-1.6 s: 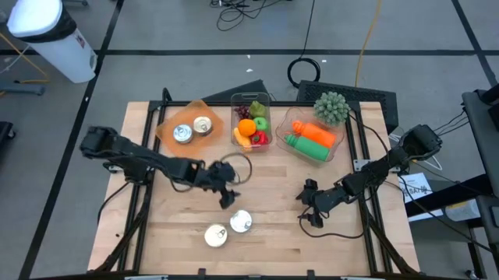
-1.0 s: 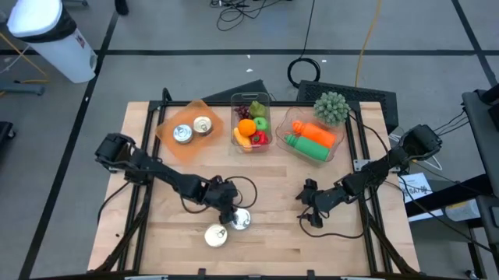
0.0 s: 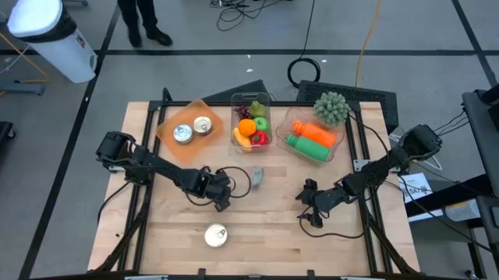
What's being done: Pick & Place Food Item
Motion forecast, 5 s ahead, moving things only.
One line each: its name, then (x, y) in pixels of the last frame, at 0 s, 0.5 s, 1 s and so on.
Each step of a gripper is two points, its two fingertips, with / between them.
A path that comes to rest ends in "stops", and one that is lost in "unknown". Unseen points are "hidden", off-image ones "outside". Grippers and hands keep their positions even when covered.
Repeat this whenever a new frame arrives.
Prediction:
silver food can: (257, 177) (258, 178) (258, 178) (258, 178) (256, 175) (255, 172) (253, 169) (254, 167) (256, 170) (257, 177) (257, 177)
robot's left gripper: (218, 186)/(222, 192) (231, 178)/(237, 186) (243, 169)/(250, 183) (249, 169)/(254, 182) (249, 169)/(255, 182) (250, 169)/(255, 182) (250, 169)/(256, 182) (250, 170)/(255, 181) (246, 171)/(251, 182) (245, 180)/(248, 190) (244, 176)/(250, 187)
robot's right gripper: (296, 217)/(295, 200) (295, 215)/(294, 199) (291, 209)/(292, 192) (270, 198)/(273, 182) (256, 184)/(265, 170) (255, 182)/(261, 171) (254, 176)/(261, 167) (256, 172)/(259, 167) (256, 182)/(258, 178) (259, 206)/(259, 205) (265, 191)/(265, 178)

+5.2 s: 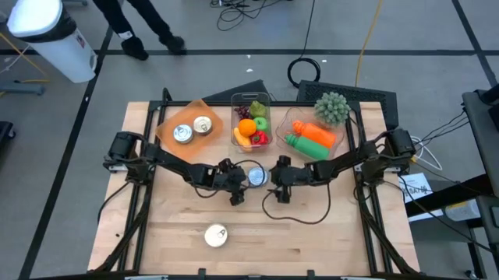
robot's left gripper: (242, 174)/(248, 189) (248, 168)/(253, 184) (254, 173)/(258, 189) (254, 171)/(258, 188) (252, 169)/(257, 185) (255, 174)/(258, 191) (254, 177)/(257, 191) (257, 180)/(259, 196) (256, 175)/(261, 191) (264, 168)/(268, 186) (267, 161)/(271, 180)
robot's right gripper: (266, 189)/(268, 172) (265, 182)/(267, 165) (262, 188)/(262, 171) (260, 188)/(260, 172) (260, 187)/(259, 170) (259, 190)/(258, 173) (259, 189)/(257, 173) (258, 193)/(255, 176) stops

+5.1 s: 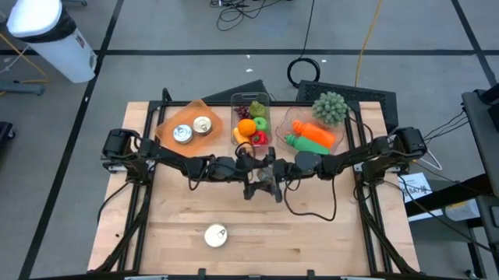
silver food can: (266, 177) (266, 180) (266, 182) (265, 184) (264, 181) (268, 181) (271, 180) (275, 195) (272, 200) stops
robot's left gripper: (267, 160)/(271, 178) (268, 161)/(271, 180) (269, 172)/(269, 178) (268, 173)/(268, 177) (266, 169)/(268, 177) (261, 171)/(264, 185) (264, 167)/(268, 180) (271, 174)/(272, 176) (265, 192)/(264, 205) (259, 193)/(261, 208) (264, 192)/(267, 207)
robot's right gripper: (256, 193)/(254, 177) (256, 193)/(254, 179) (258, 197)/(255, 183) (261, 196)/(259, 182) (267, 195)/(266, 178) (267, 195)/(266, 177) (267, 195)/(266, 177) (268, 194)/(267, 177) (282, 203)/(281, 186) (281, 211)/(280, 195) (272, 207)/(271, 190)

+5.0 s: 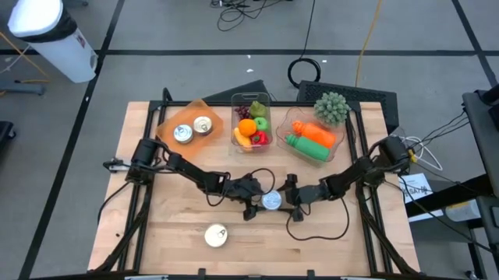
silver food can: (271, 200) (275, 192) (285, 193) (285, 191) (280, 192) (278, 188) (242, 161) (191, 129) (185, 131) stops
robot's left gripper: (264, 192)/(267, 207) (272, 186)/(275, 202) (274, 182)/(277, 197) (274, 182)/(276, 198) (279, 183)/(280, 199) (278, 186)/(278, 194) (251, 161)/(253, 169) (186, 128)/(191, 133) (177, 125)/(181, 130) (179, 126)/(188, 135) (175, 125)/(187, 138)
robot's right gripper: (272, 207)/(271, 190) (271, 201)/(270, 183) (276, 200)/(275, 183) (282, 197)/(282, 187) (276, 197)/(276, 191) (276, 199)/(276, 189) (286, 204)/(283, 188) (290, 198)/(288, 183) stops

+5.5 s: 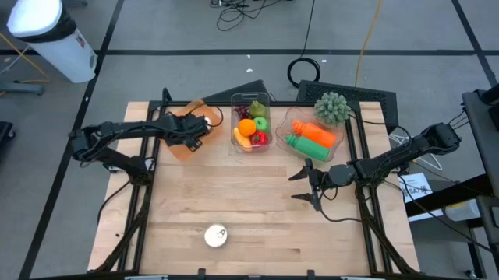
blue-labelled food can: (216, 235) (216, 235) (217, 235) (218, 236) (226, 235) (238, 233) (242, 232) (243, 232) (244, 232) (244, 230) (244, 225)
robot's left gripper: (177, 124)/(189, 136) (190, 149)/(203, 156) (218, 195)/(223, 210) (197, 245)/(204, 258) (233, 219)/(237, 232) (242, 215)/(242, 230) (233, 199)/(238, 217) (234, 201)/(237, 219) (238, 204)/(241, 222) (237, 205)/(240, 224) (234, 197)/(239, 214)

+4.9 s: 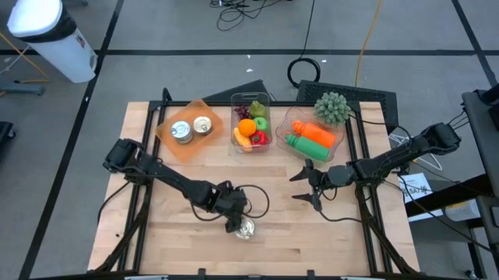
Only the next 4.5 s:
blue-labelled food can: (244, 229) (244, 211) (246, 201) (249, 199) (249, 203) (252, 205) (248, 191) (243, 177) (243, 169) (245, 165)
robot's left gripper: (236, 200)/(240, 218) (227, 187)/(234, 203) (231, 189)/(236, 205) (238, 192)/(249, 205) (235, 196)/(249, 205) (246, 205)/(258, 213) (240, 192)/(254, 200) (231, 183)/(245, 191) (239, 165)/(254, 173) (239, 160)/(254, 168)

